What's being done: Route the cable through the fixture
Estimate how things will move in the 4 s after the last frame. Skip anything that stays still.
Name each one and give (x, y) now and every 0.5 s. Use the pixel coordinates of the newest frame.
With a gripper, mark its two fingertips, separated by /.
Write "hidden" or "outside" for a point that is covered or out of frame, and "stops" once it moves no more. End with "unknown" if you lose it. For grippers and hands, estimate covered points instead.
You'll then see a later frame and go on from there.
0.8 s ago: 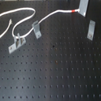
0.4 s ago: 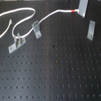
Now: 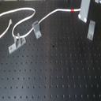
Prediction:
white cable with red band: (40, 22) (41, 20) (41, 18) (41, 17) (41, 17) (40, 17) stops
robot gripper: outside (92, 4)/(93, 3) (87, 9)/(88, 7) (85, 11)/(86, 10) (85, 12)/(86, 11) (84, 13)/(85, 12) (81, 15)/(82, 13) (79, 16)/(80, 15) (83, 19)/(84, 17)

